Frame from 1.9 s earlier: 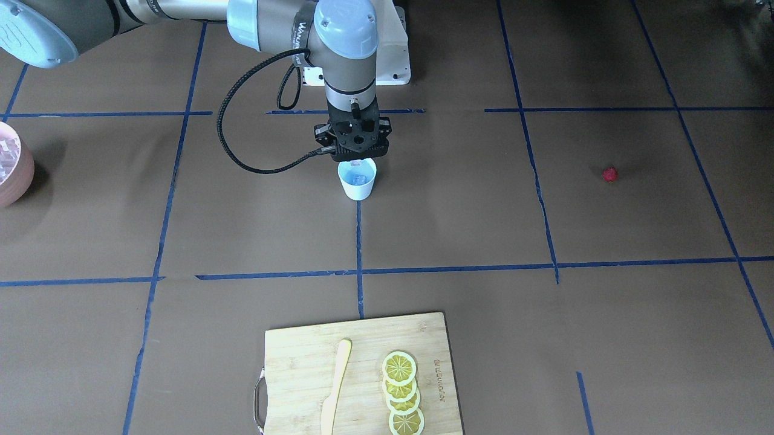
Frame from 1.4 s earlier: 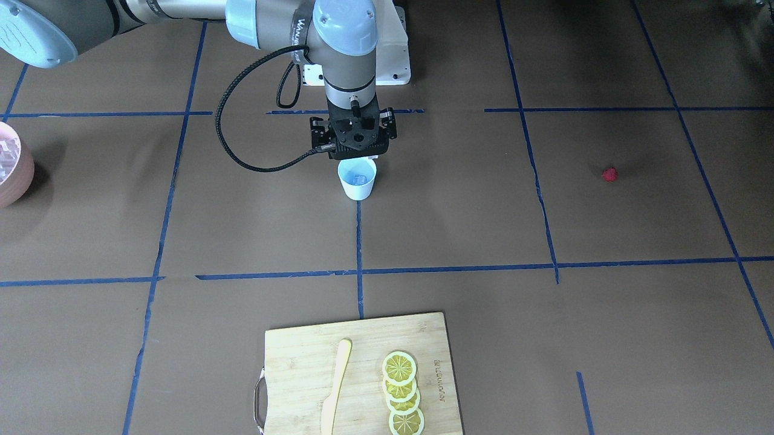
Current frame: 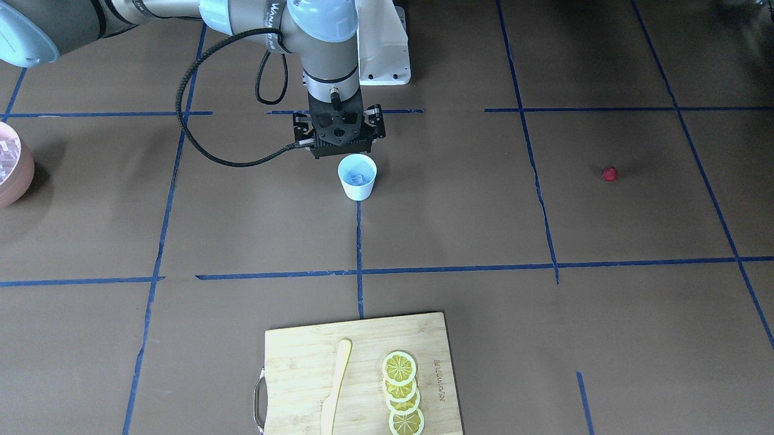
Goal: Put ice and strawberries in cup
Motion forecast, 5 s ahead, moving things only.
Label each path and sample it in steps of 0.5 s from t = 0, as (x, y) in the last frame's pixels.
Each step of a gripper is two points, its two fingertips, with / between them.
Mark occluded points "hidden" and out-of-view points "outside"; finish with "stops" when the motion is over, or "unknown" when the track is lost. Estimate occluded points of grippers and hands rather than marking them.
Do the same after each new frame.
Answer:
red strawberry: (610, 174) (610, 174) (610, 174) (610, 174) (610, 174) (610, 174) (610, 174) (610, 174) (610, 174) (607, 173) (581, 159)
left gripper: (318, 155)/(365, 150) (203, 163)/(258, 157) (87, 172)/(151, 164) (17, 170)/(78, 170) (1, 162)/(54, 173) stops
right gripper: outside outside outside (616, 174)/(655, 169) (604, 178)/(641, 173) (600, 179)/(635, 175) (596, 180)/(629, 176) (596, 180)/(624, 177) (599, 180)/(620, 177) (600, 179)/(614, 176) (574, 165)/(589, 163)

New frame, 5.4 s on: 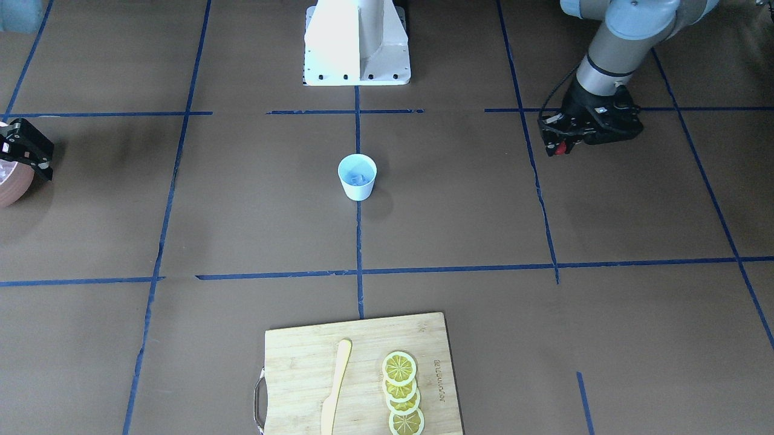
red strawberry: (560, 147) hidden hidden hidden hidden hidden (352, 176) stops
right gripper: (551, 153)/(567, 151) (446, 151)/(458, 152) (371, 152)/(380, 154) (358, 159)/(367, 161) (355, 162)/(366, 163) (368, 160)/(383, 159) (382, 159)/(401, 155) (478, 154)/(506, 150) (532, 151)/(566, 147) outside outside

